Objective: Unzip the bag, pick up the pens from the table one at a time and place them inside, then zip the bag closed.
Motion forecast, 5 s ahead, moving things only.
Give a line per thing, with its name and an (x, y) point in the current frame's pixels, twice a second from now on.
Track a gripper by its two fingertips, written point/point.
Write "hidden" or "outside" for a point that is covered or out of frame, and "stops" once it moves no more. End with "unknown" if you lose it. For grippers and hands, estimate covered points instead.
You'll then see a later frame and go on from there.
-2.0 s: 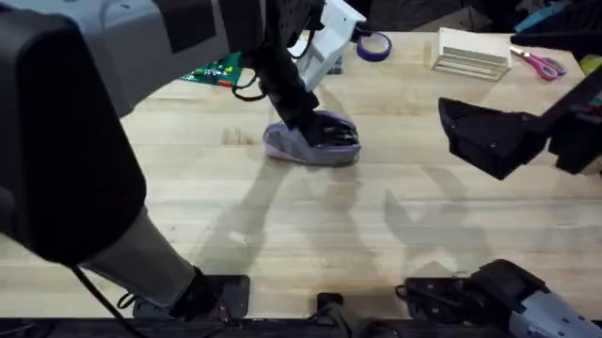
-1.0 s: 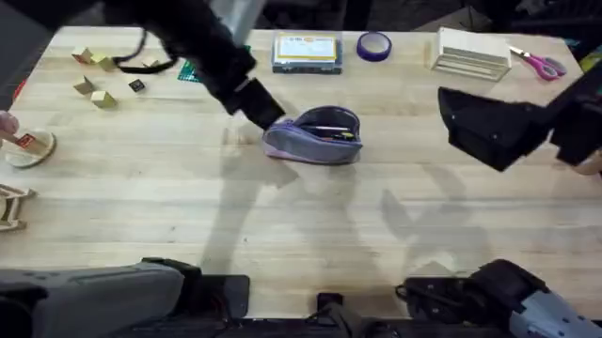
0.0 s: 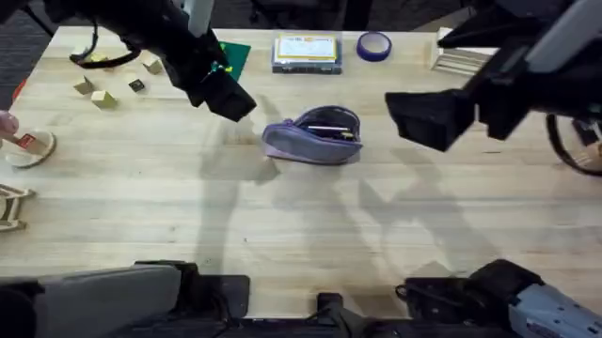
robot's left gripper: (231, 61)/(255, 101) (226, 68)/(244, 110) (235, 78)/(242, 126) (241, 97)/(245, 142) stops
robot's right gripper: (389, 89)/(440, 38) (354, 74)/(400, 43) (295, 75)/(338, 42) (272, 104)/(312, 70) (270, 119)/(308, 91) (263, 124)/(298, 101) (263, 115)/(298, 97) (265, 125)/(298, 109) (269, 129)/(292, 118) (277, 125)/(284, 121) (279, 124)/(282, 122)

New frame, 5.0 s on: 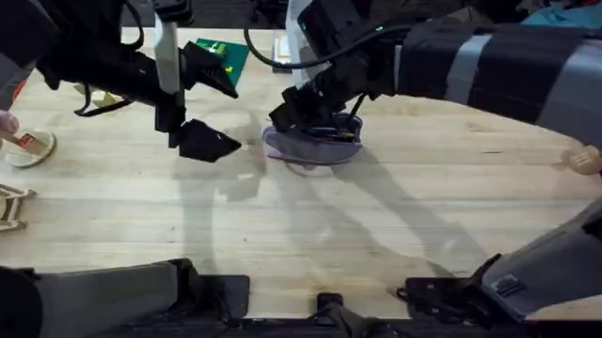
robot's left gripper: (239, 94)/(244, 139) (239, 94)/(244, 139) (243, 103)/(247, 143) (255, 109)/(259, 142) (260, 112)/(264, 141) (260, 109)/(264, 139) (260, 111)/(263, 141) (273, 110)/(275, 143) (275, 122)/(275, 133) (276, 126)/(276, 126) (276, 125)/(276, 125)
robot's right gripper: (279, 124)/(282, 122) (282, 122)/(282, 122) (283, 117)/(283, 117) (283, 112)/(283, 112) (282, 110)/(282, 110) (282, 110)/(282, 110) (282, 110)/(282, 110) (282, 110)/(282, 110) (282, 110)/(282, 110) (282, 110)/(282, 110) (287, 108)/(287, 108)

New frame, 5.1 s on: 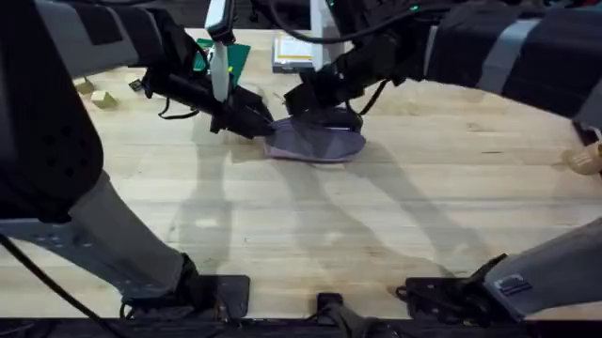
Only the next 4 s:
robot's left gripper: (277, 125)/(277, 125) (281, 123)/(281, 123) (282, 123)/(282, 123) (284, 124)/(284, 124) (287, 123)/(287, 123) (282, 126)/(282, 126) (279, 126)/(279, 126) (278, 115)/(279, 138) (276, 113)/(278, 144)
robot's right gripper: (292, 107)/(292, 107) (320, 97)/(320, 97) (358, 93)/(358, 93) (376, 97)/(376, 97) (384, 110)/(384, 110) (388, 115)/(407, 114) (390, 96)/(432, 90) (403, 85)/(450, 77) (405, 95)/(451, 84)

